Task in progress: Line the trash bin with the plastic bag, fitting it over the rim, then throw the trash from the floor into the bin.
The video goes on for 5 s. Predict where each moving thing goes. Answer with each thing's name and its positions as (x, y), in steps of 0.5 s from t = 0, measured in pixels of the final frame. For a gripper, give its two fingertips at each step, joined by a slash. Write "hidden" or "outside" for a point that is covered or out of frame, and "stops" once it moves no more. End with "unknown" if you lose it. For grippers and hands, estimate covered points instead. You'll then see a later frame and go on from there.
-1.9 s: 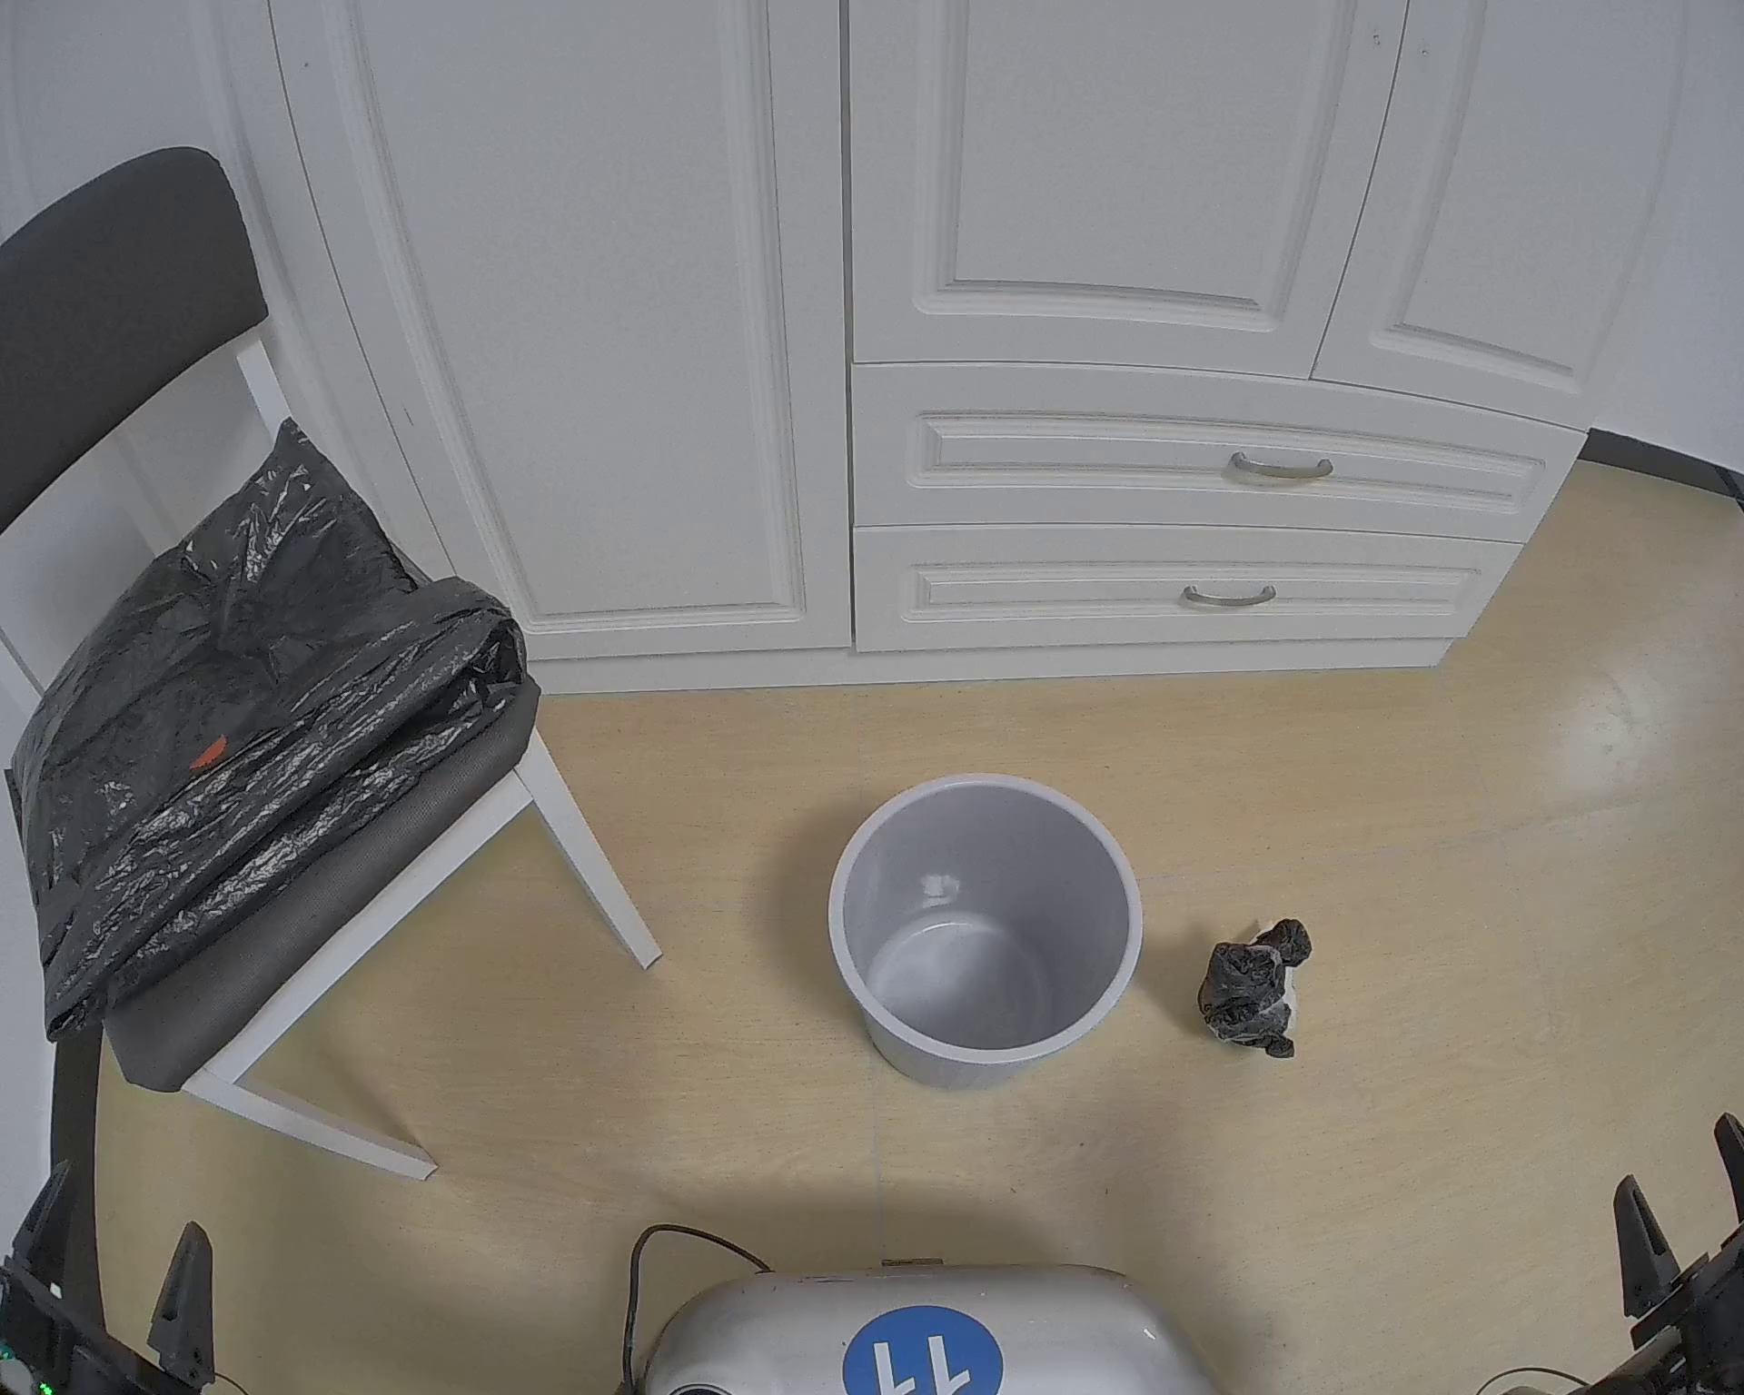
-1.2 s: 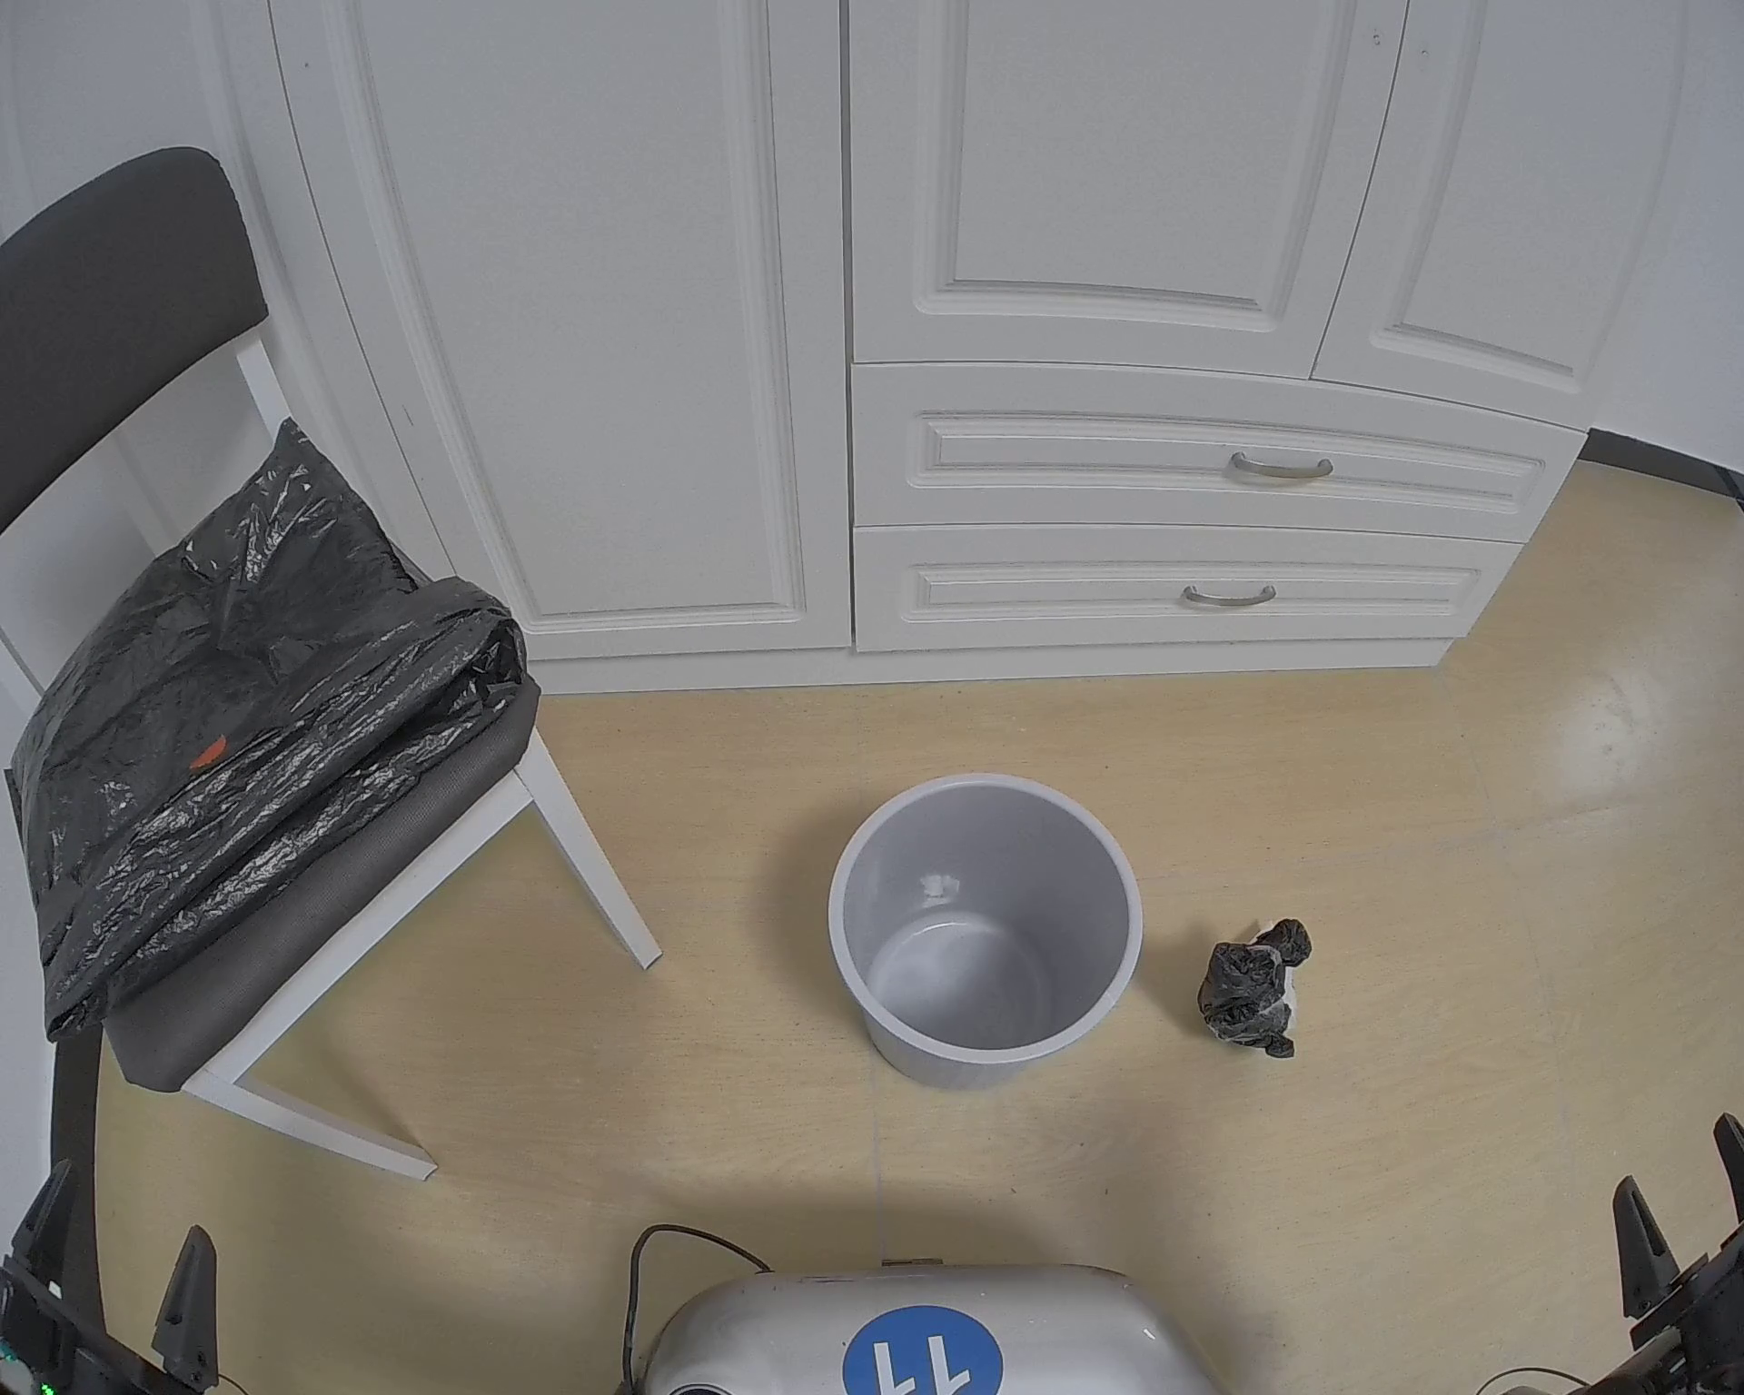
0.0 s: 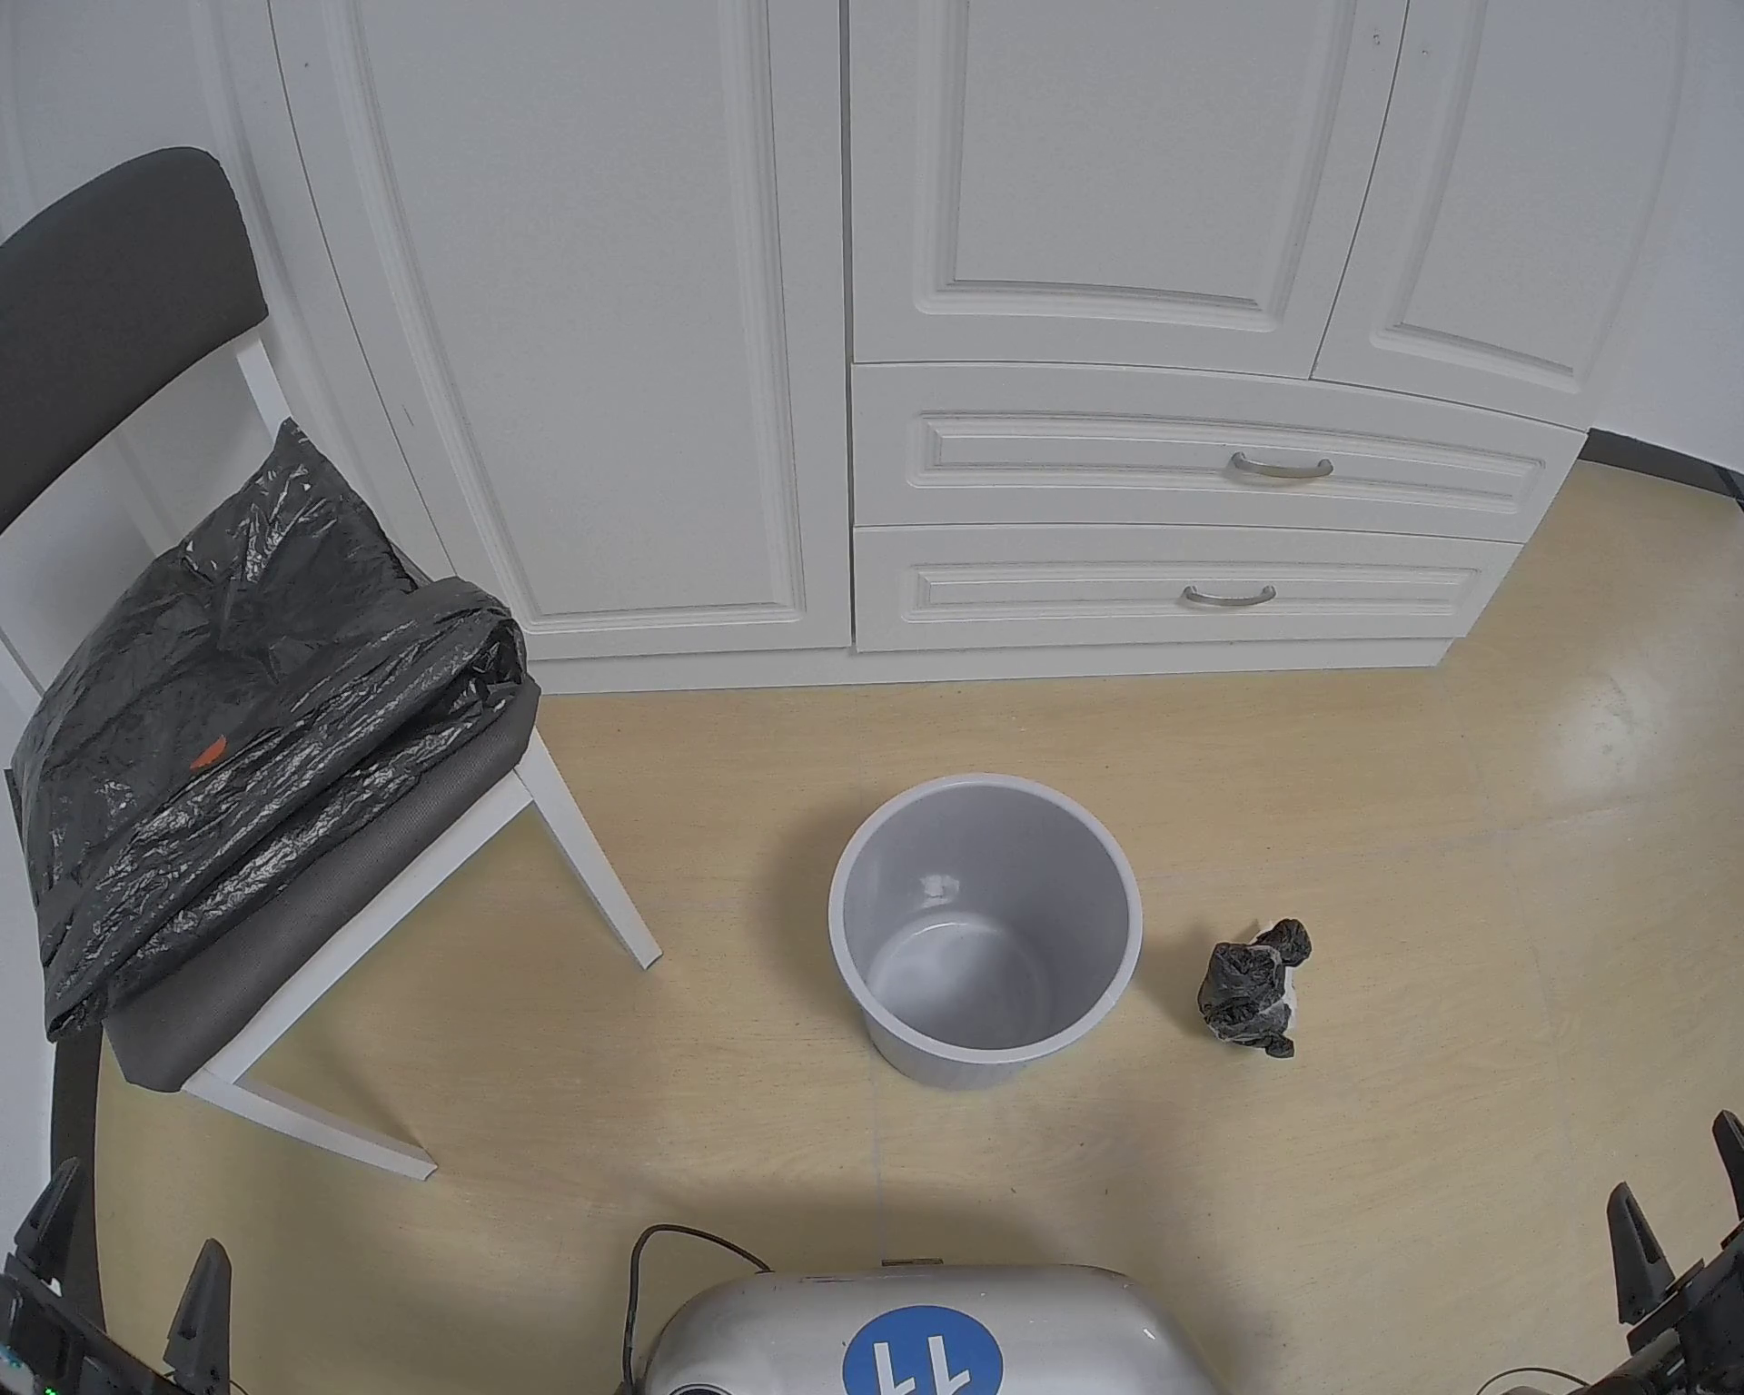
black plastic bag: (251, 722) (251, 722) (251, 722) (251, 722) (251, 722) (251, 719) (254, 707) (263, 683) (278, 662) (294, 643) (278, 648)
robot's left gripper: (82, 1167)/(214, 1243) (65, 1158)/(189, 1222) outside/(102, 1070) outside/(121, 979) outside/(82, 1025) outside/(73, 1027) outside/(66, 985) outside/(74, 939) outside/(87, 905) (38, 882)/(129, 879) outside/(63, 872)
robot's right gripper: (1621, 1190)/(1718, 1120) (1680, 1142)/outside (1663, 1124)/outside (1652, 788)/(1730, 768) (1477, 707)/(1576, 724) (1390, 736)/(1501, 747) (1392, 719)/(1502, 736) (1400, 712)/(1507, 731) (1403, 711)/(1510, 730) (1398, 717)/(1503, 733) (1389, 732)/(1493, 749)

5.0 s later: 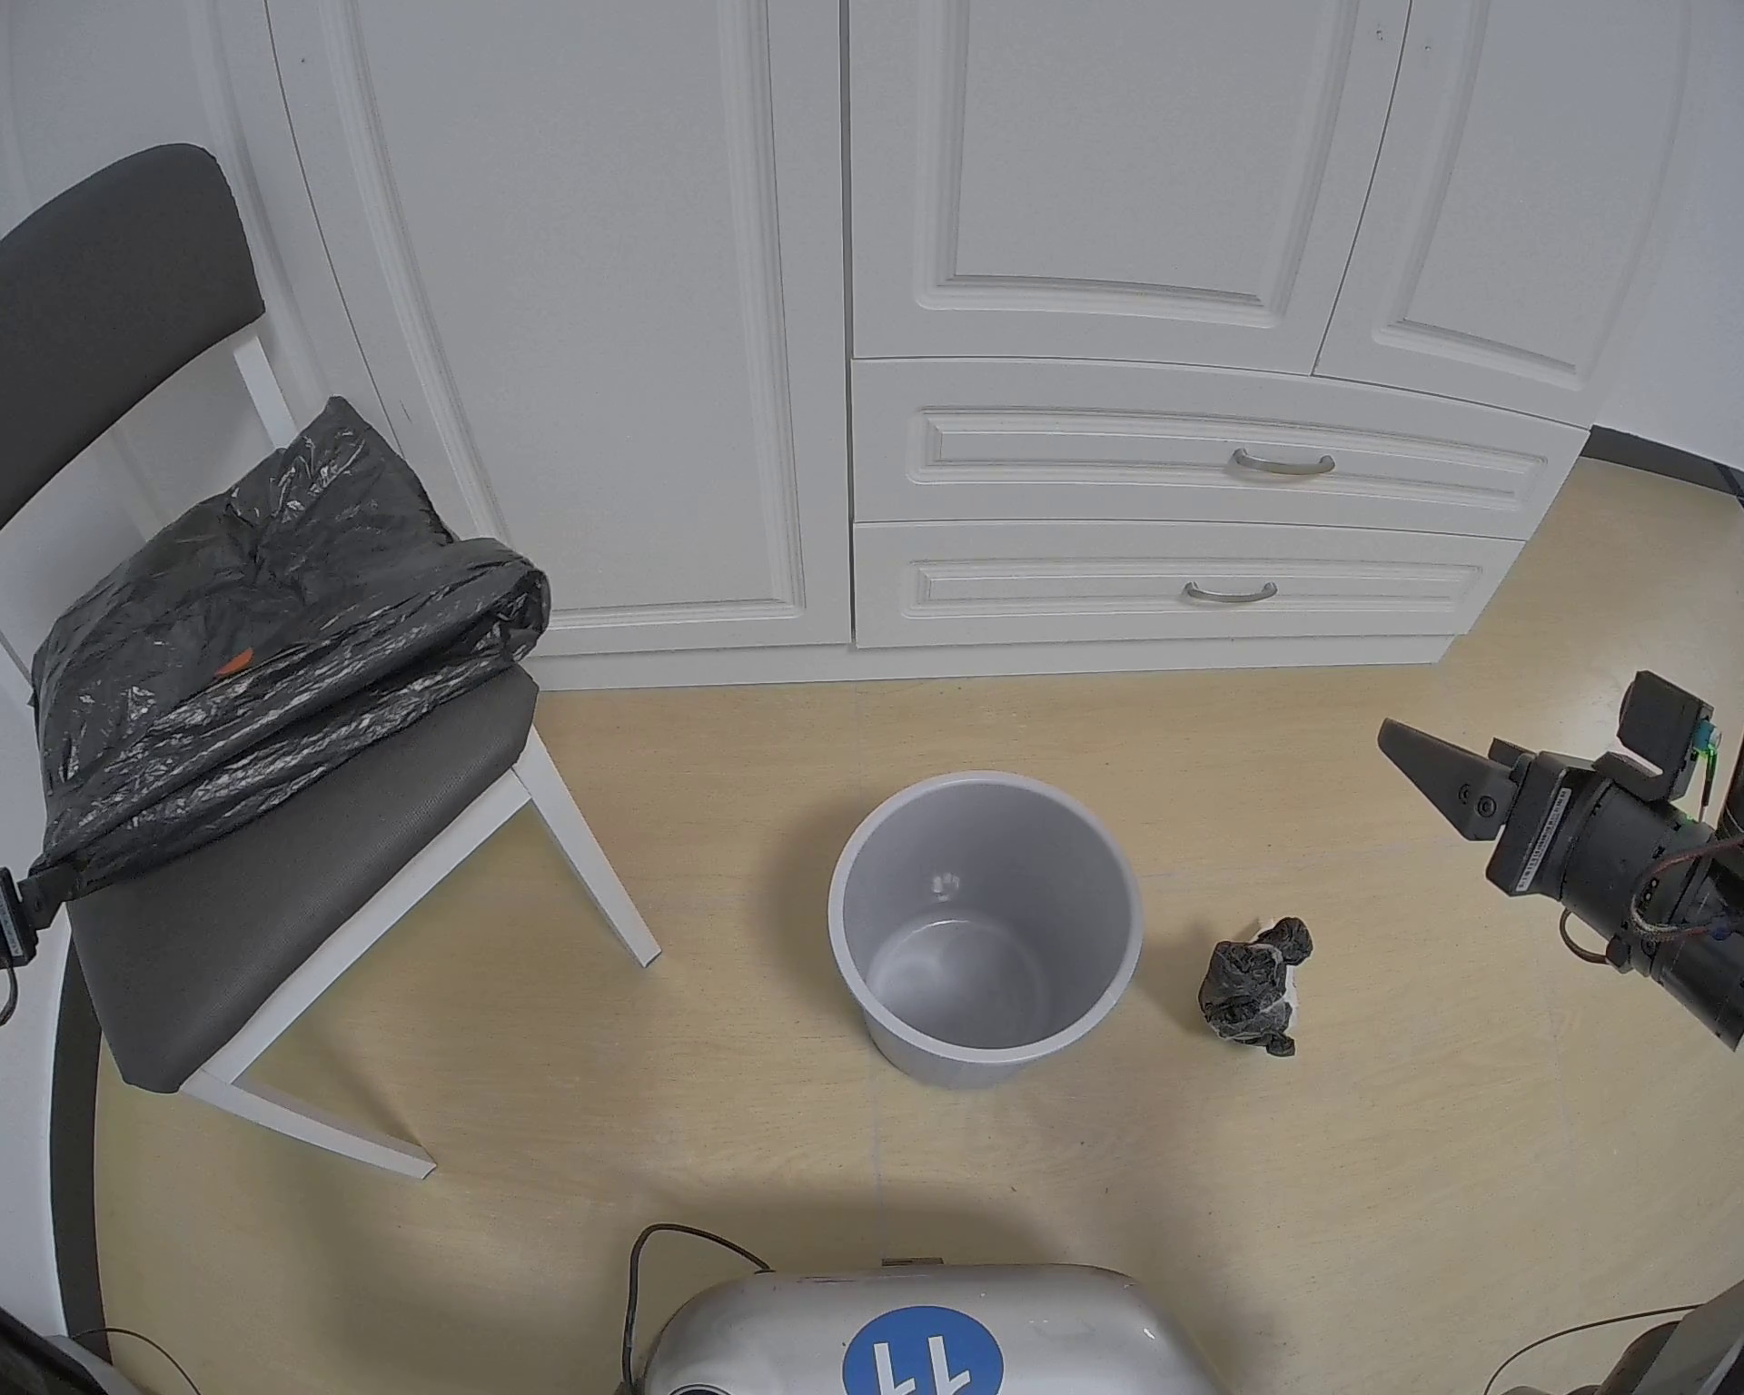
black plastic bag: (278, 648) (267, 657) (267, 657) (267, 657) (267, 657) (267, 657) (264, 658) (262, 659) (305, 646) (450, 676) (553, 749)
robot's left gripper: outside/(63, 872) (3, 905)/(72, 895) (16, 893)/(88, 884) (25, 881)/(93, 863) (7, 834)/(70, 806) (18, 852)/(88, 845) (24, 806)/(99, 806) (72, 809)/(77, 809) (122, 729)/(126, 727) (266, 629)/(269, 628) (310, 561)/(312, 559)
robot's right gripper: (1389, 732)/(1493, 749) (1370, 758)/(1475, 770) (1365, 763)/(1469, 775) (1362, 763)/(1467, 775) (1361, 763)/(1466, 775) (1360, 765)/(1465, 776) (1367, 757)/(1470, 768) (1373, 755)/(1475, 766) (1352, 773)/(1457, 778) (1326, 801)/(1434, 795) (1199, 865)/(1320, 850)

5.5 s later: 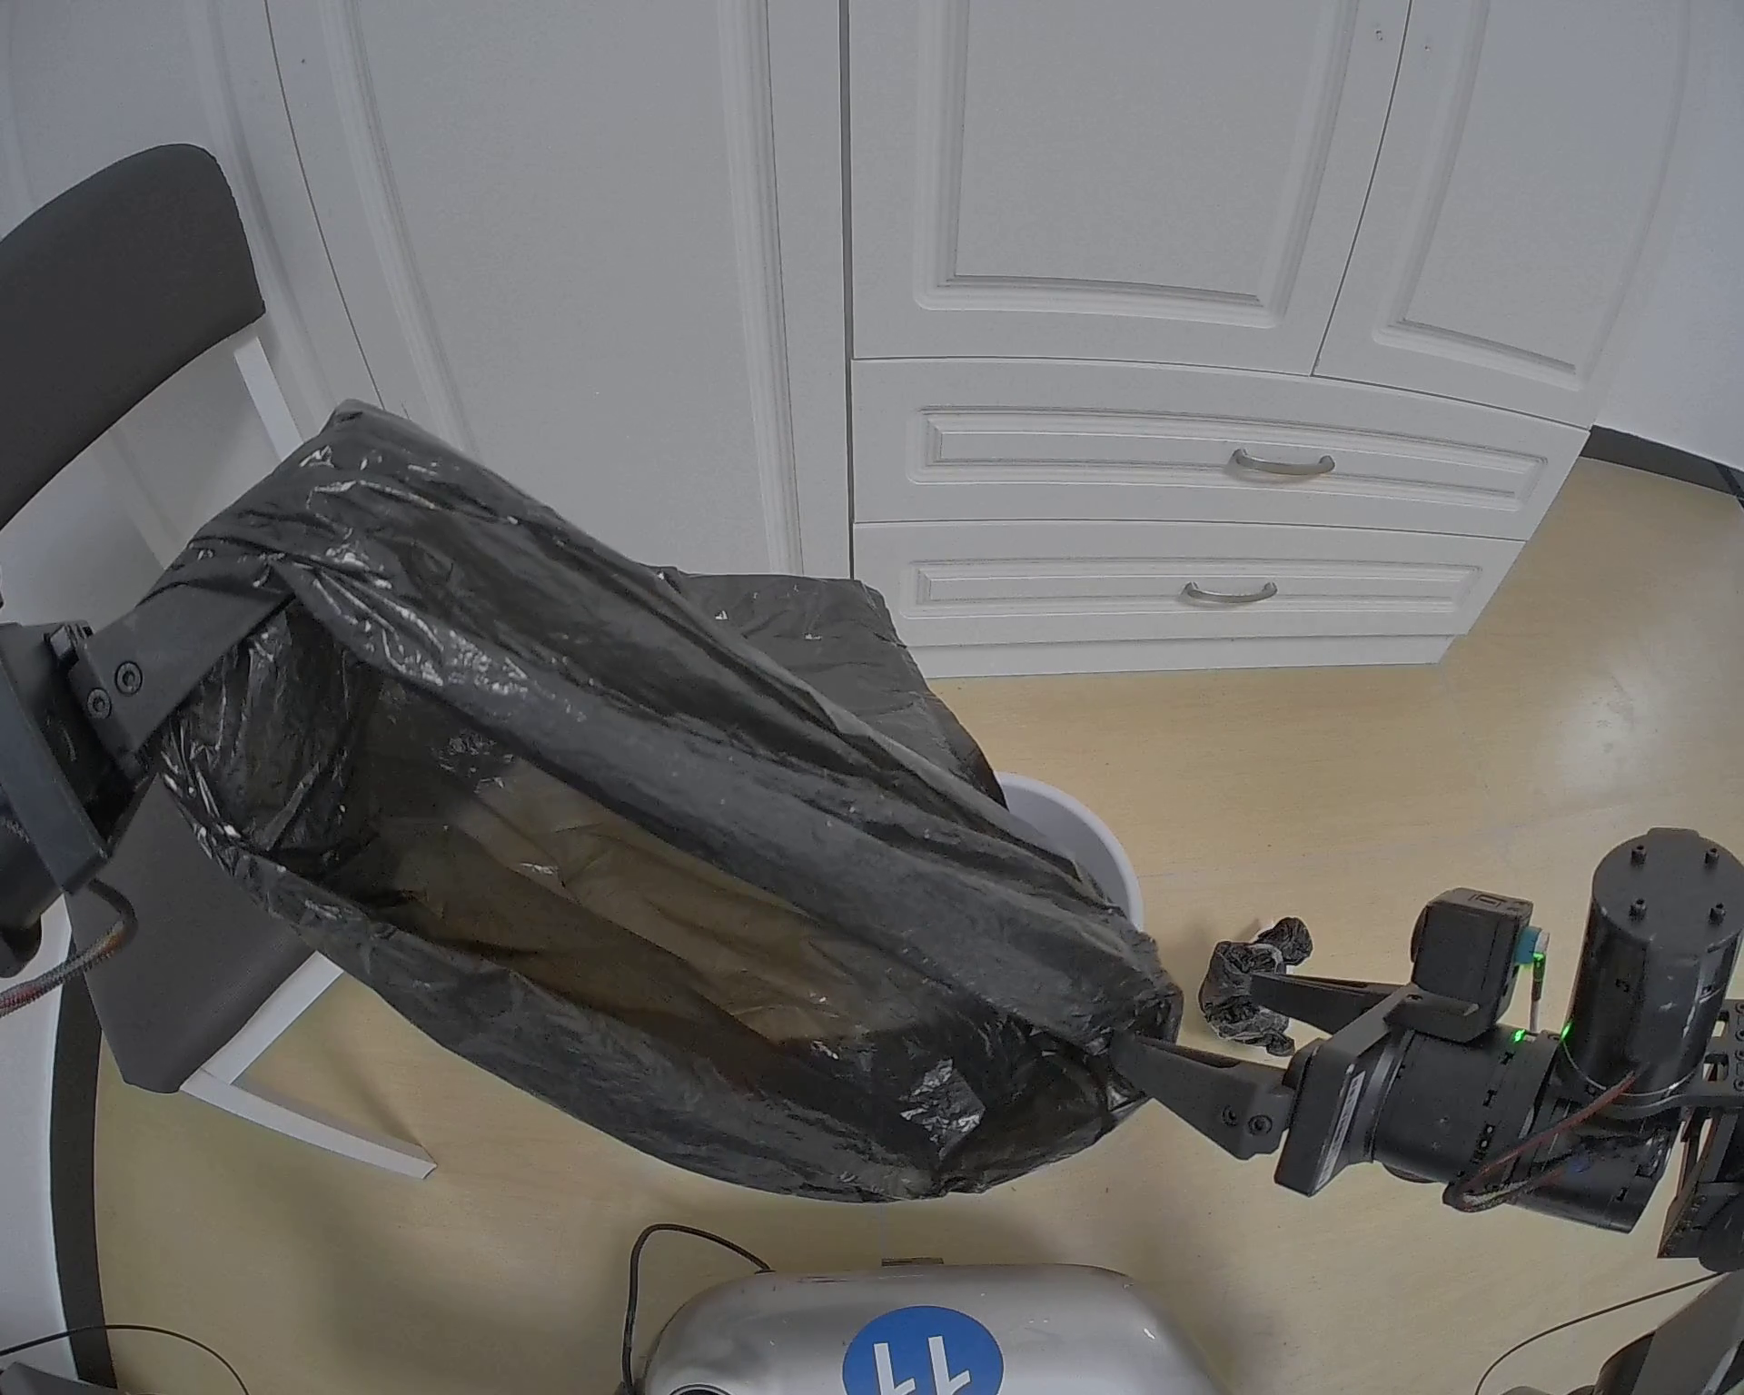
black plastic bag: (657, 823) (617, 809) (606, 800) (605, 785) (594, 771) (564, 752) (553, 763) (544, 767) (537, 773) (538, 782) (539, 790)
robot's left gripper: (318, 528)/(319, 526) (335, 530)/(336, 528) (329, 501)/(330, 499) (281, 481)/(280, 479) (240, 462)/(239, 460) (228, 442)/(226, 439) (228, 440)/(226, 436) (230, 417)/(228, 413) (234, 422)/(232, 418) (242, 446)/(240, 443) (247, 466)/(245, 463)
robot's right gripper: (1123, 1044)/(1255, 986) (1058, 1144)/(1196, 1060) (911, 1162)/(1075, 1095) (979, 967)/(1123, 978) (990, 911)/(1106, 948) (979, 923)/(1093, 956) (946, 949)/(1065, 974) (895, 941)/(1014, 949) (887, 1023)/(1012, 1014) (884, 1002)/(1008, 998) (898, 1015)/(1021, 1004)

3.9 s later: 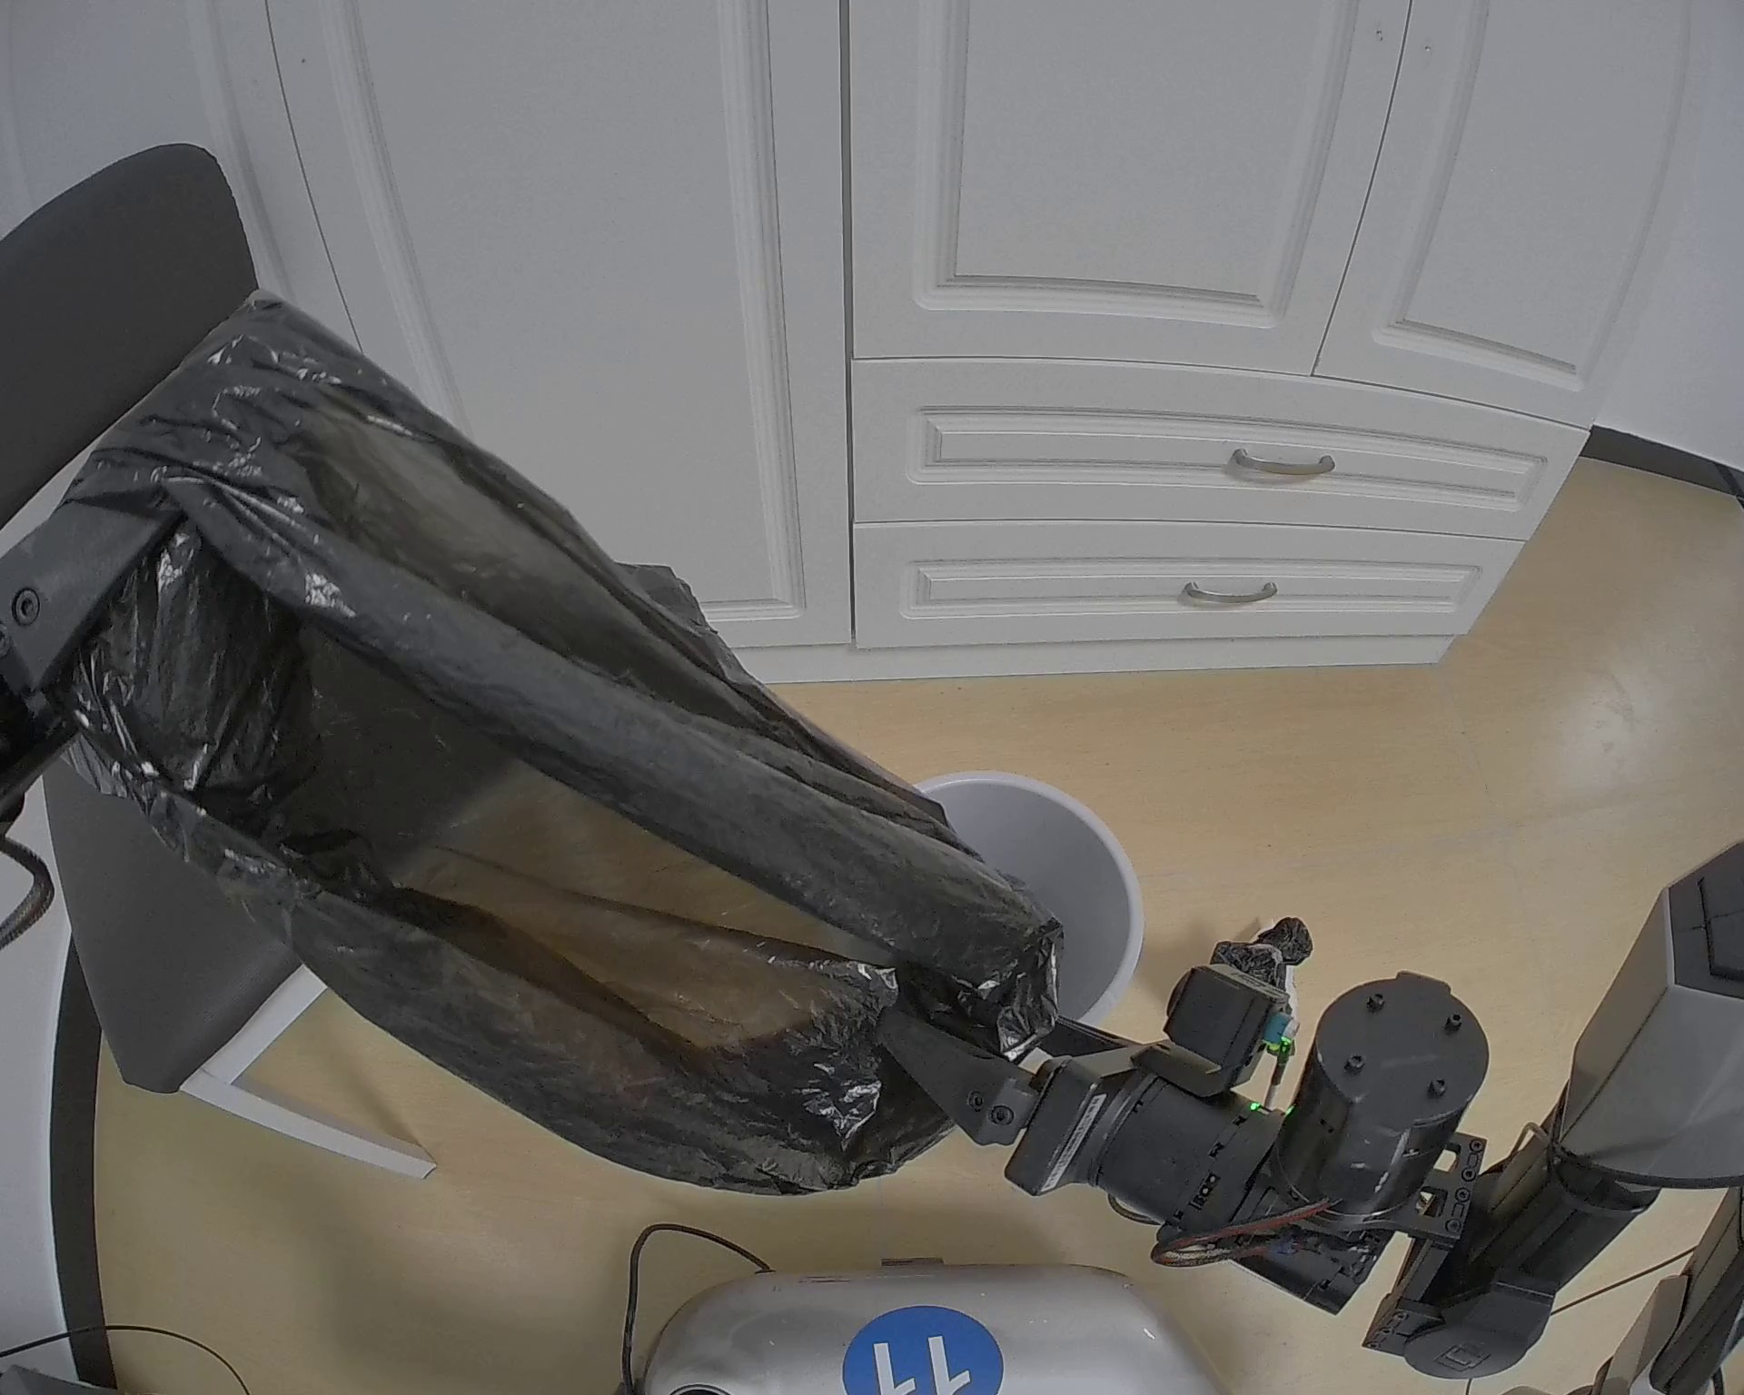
black plastic bag: (537, 771) (538, 780) (539, 789) (543, 794) (559, 785) (743, 851) (894, 879) (997, 850) (1101, 821) (1128, 836) (1104, 873)
robot's left gripper: (233, 418)/(231, 414) (238, 436)/(236, 432) (257, 490)/(256, 487) (259, 460)/(257, 457) (264, 478)/(263, 475) (375, 679)/(377, 679) (562, 740)/(569, 740) (911, 654)/(922, 652) (1085, 609)/(1096, 607) (1125, 691)/(1134, 690) (1032, 769)/(1040, 767)
robot's right gripper: (888, 1022)/(1012, 1013) (882, 1008)/(1007, 1003) (904, 996)/(1025, 989) (901, 1052)/(974, 1039) (935, 1021)/(942, 1019) (1133, 918)/(1139, 916) (1403, 921)/(1408, 918) (1494, 840)/(1498, 836) (1307, 787)/(1314, 783) (1179, 744)/(1186, 742) (1139, 765)/(1145, 764)

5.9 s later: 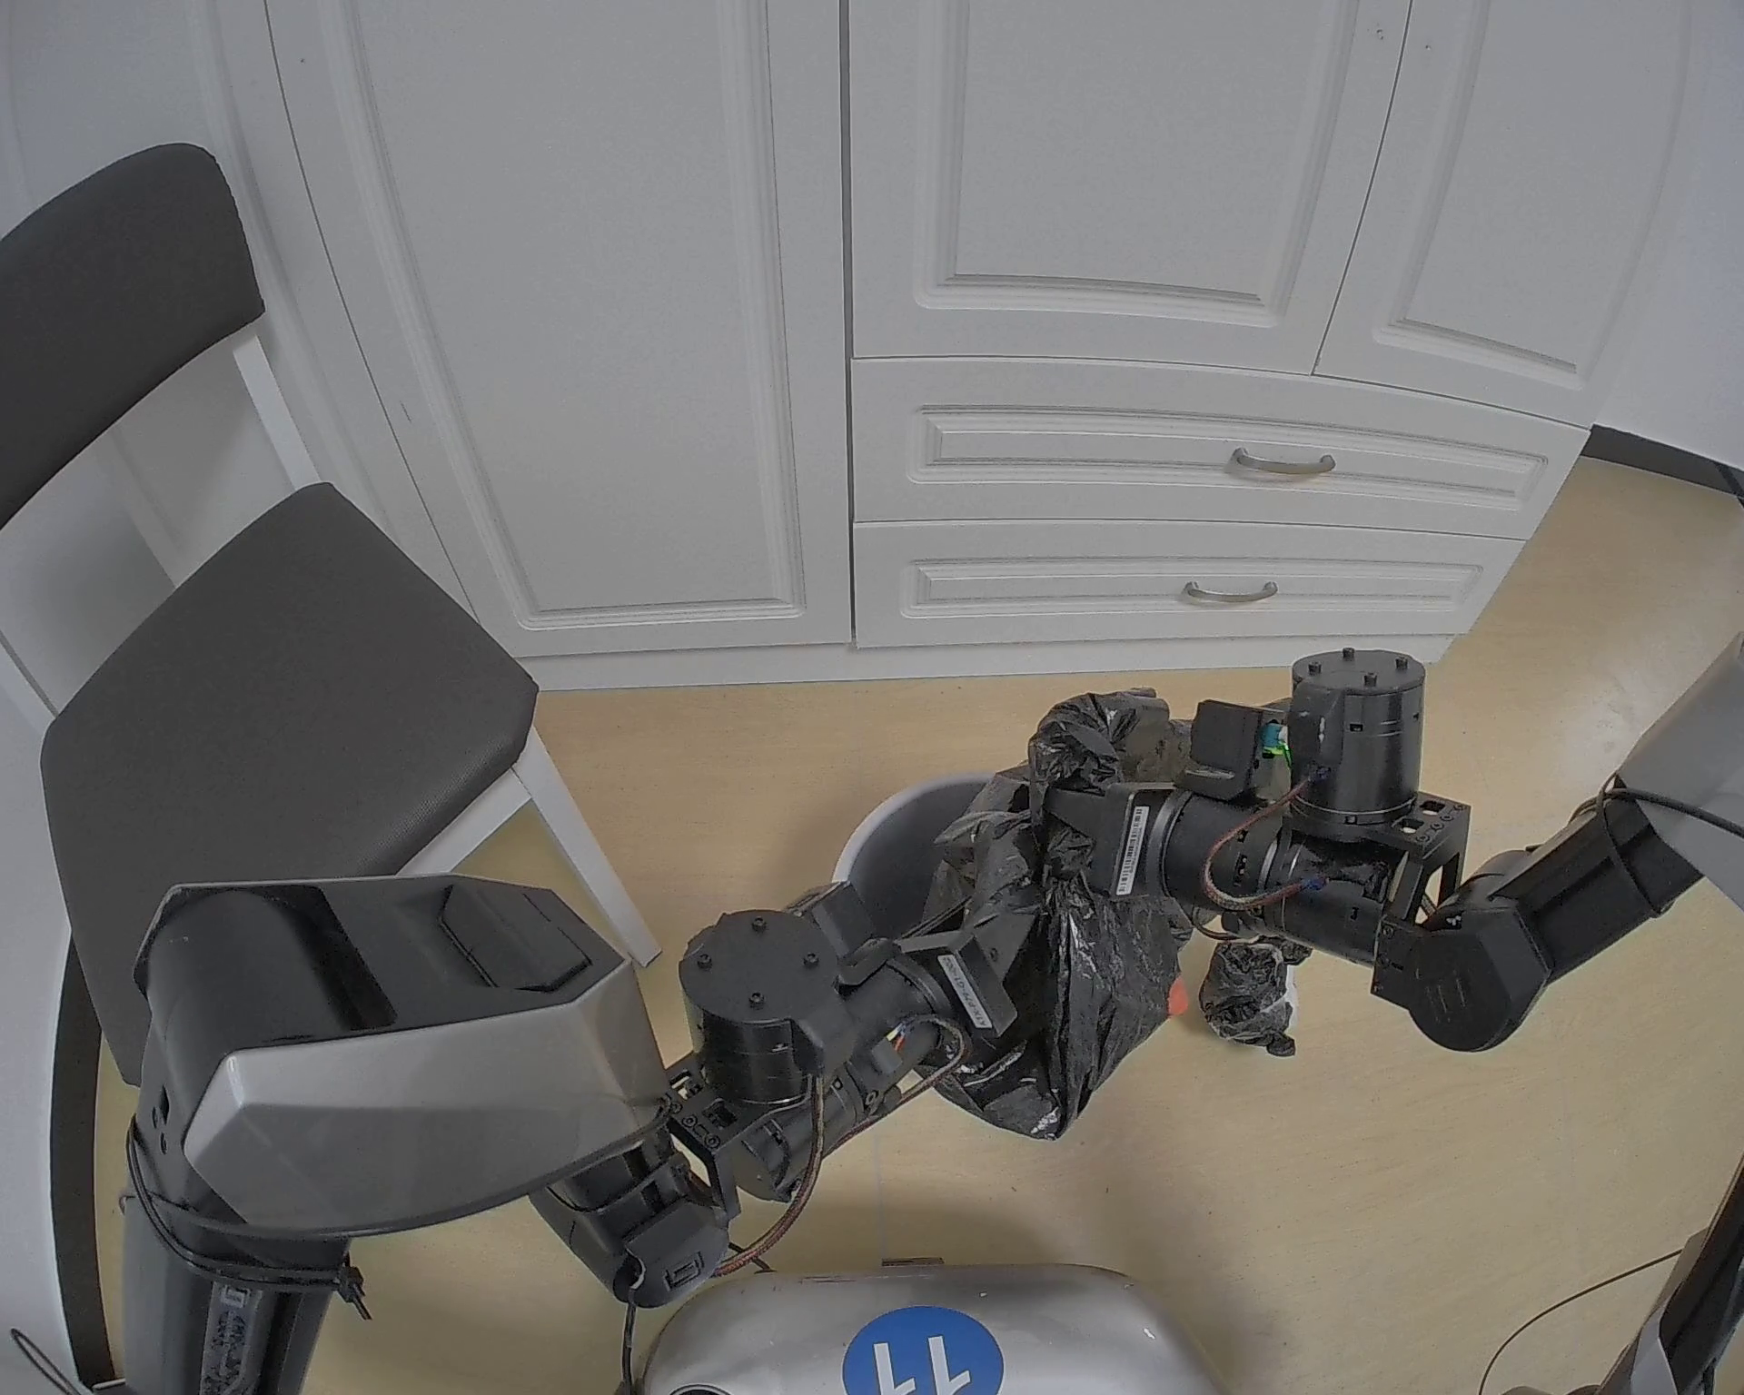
black plastic bag: (1068, 899) (1059, 880) (1049, 861) (1041, 838) (1037, 830) (1032, 835) (1022, 841) (993, 851) (1001, 864) (1017, 876) (1015, 888)
robot's left gripper: (971, 907)/(1029, 895) (936, 947)/(1055, 927) (961, 965)/(1079, 952) (1010, 953)/(1053, 948) (1015, 929)/(1021, 928) (1005, 941)/(1012, 941) (1002, 968)/(1010, 969) (970, 948)/(977, 949) (976, 1013)/(984, 1015) (974, 985)/(981, 987) (975, 1000)/(982, 1003)
robot's right gripper: (1052, 799)/(1058, 799) (1035, 805)/(1041, 805) (975, 833)/(981, 833) (955, 853)/(961, 853) (991, 834)/(998, 834) (994, 791)/(1109, 790) (1157, 641)/(1255, 675) (1166, 613)/(1260, 663) (1167, 637)/(1259, 688) (1240, 639)/(1262, 653) (1150, 663)/(1154, 667)

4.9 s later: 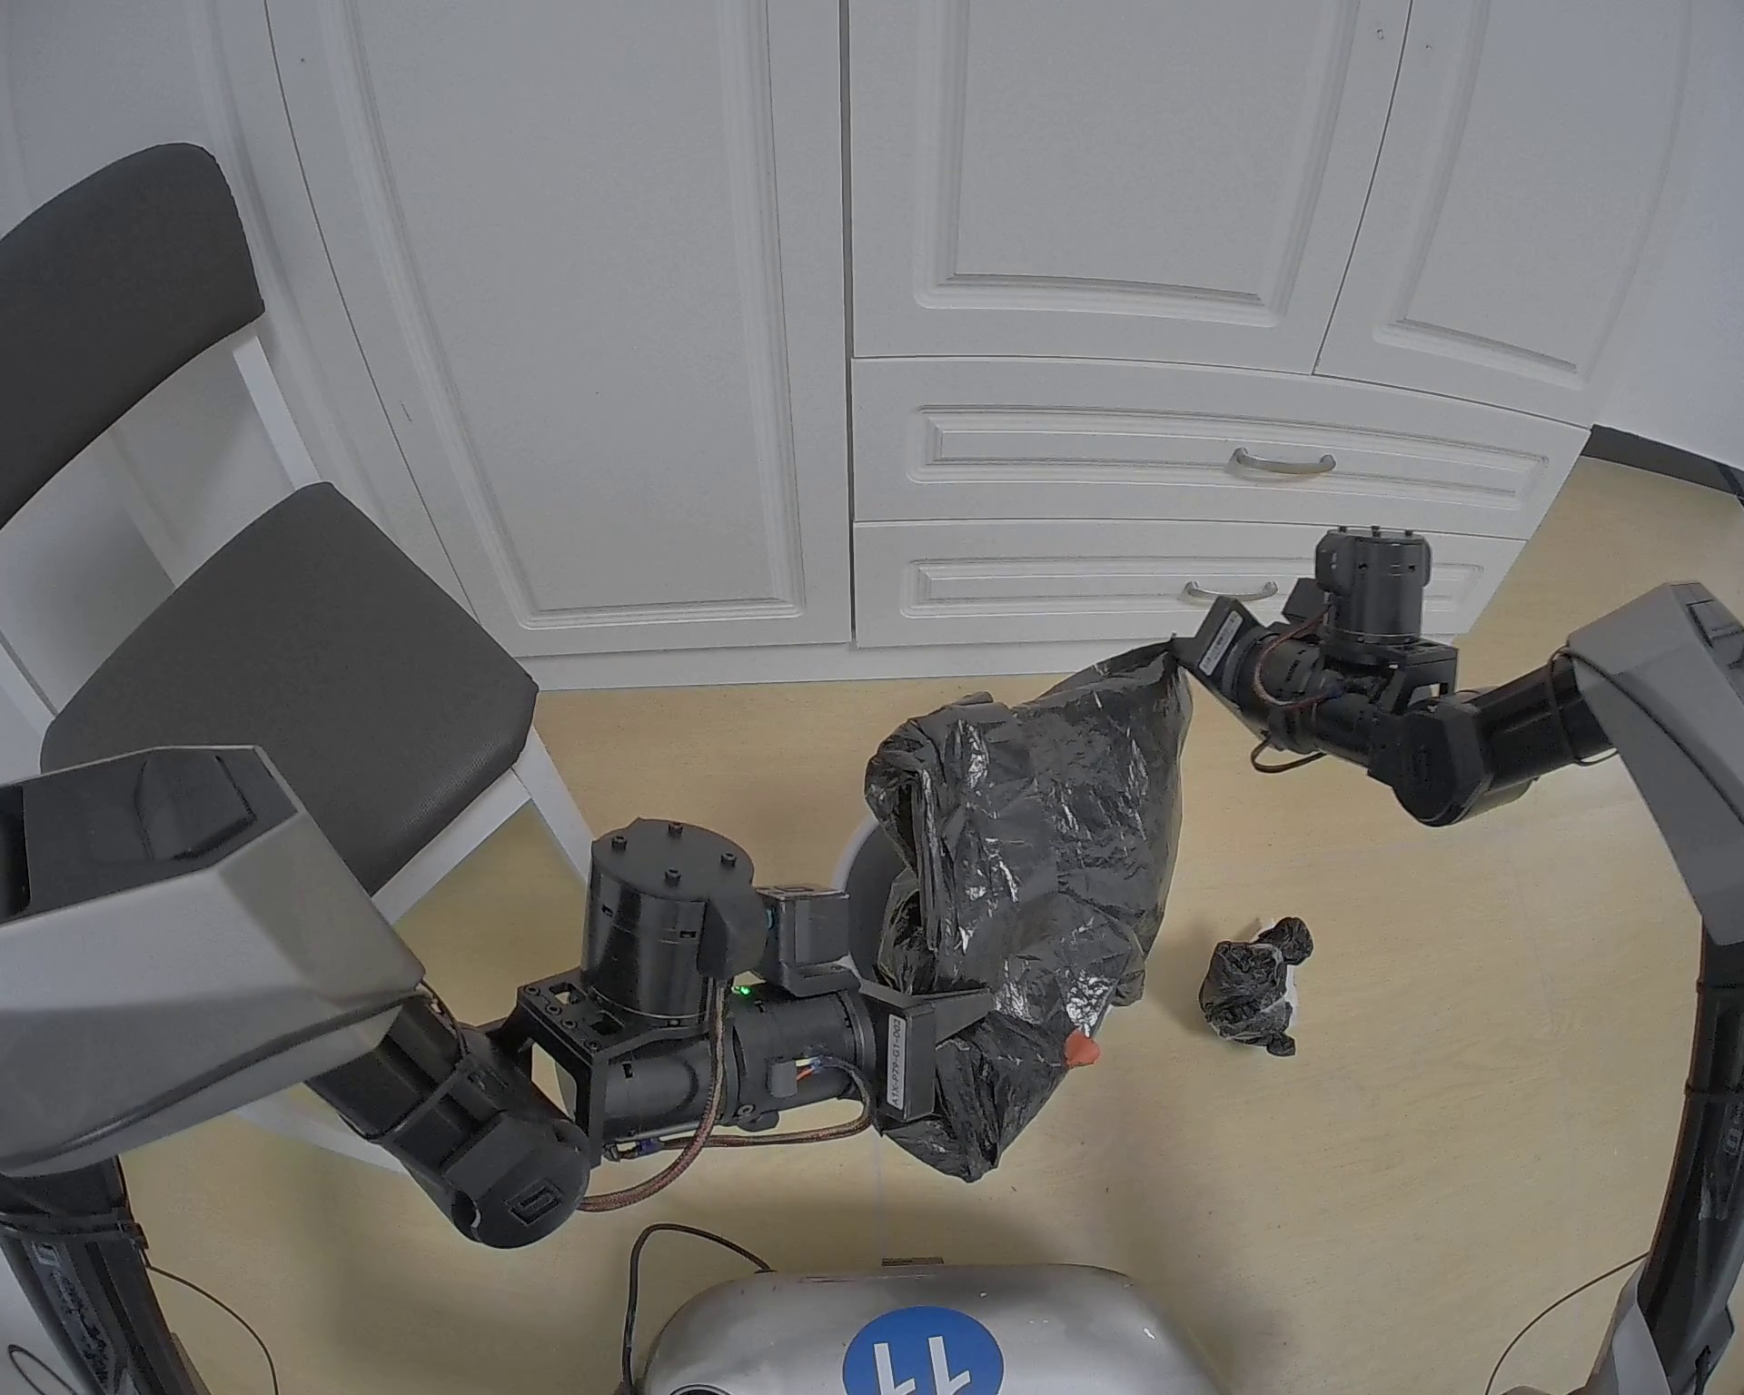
black plastic bag: (1022, 883) (989, 907) (987, 925) (986, 942) (984, 959) (970, 993) (961, 1002) (970, 979) (965, 952) (932, 929) (943, 935)
robot's left gripper: (976, 996)/(983, 998) (955, 997)/(963, 999) (912, 1022)/(918, 1024) (916, 1036)/(923, 1039) (944, 1079)/(952, 1082) (938, 1087)/(946, 1090) (921, 1060)/(928, 1062) (958, 1008)/(966, 1010) (948, 959)/(955, 960) (902, 943)/(909, 944) (934, 938)/(941, 939)
robot's right gripper: (1169, 651)/(1174, 655) (1093, 786)/(1097, 789) (1025, 893)/(1030, 895) (1072, 904)/(1078, 906) (1140, 735)/(1144, 738) (1043, 831)/(1048, 834) (995, 915)/(1000, 917) (1019, 883)/(1024, 885) (1048, 814)/(1052, 817) (1092, 756)/(1096, 760) (1033, 844)/(1038, 846)

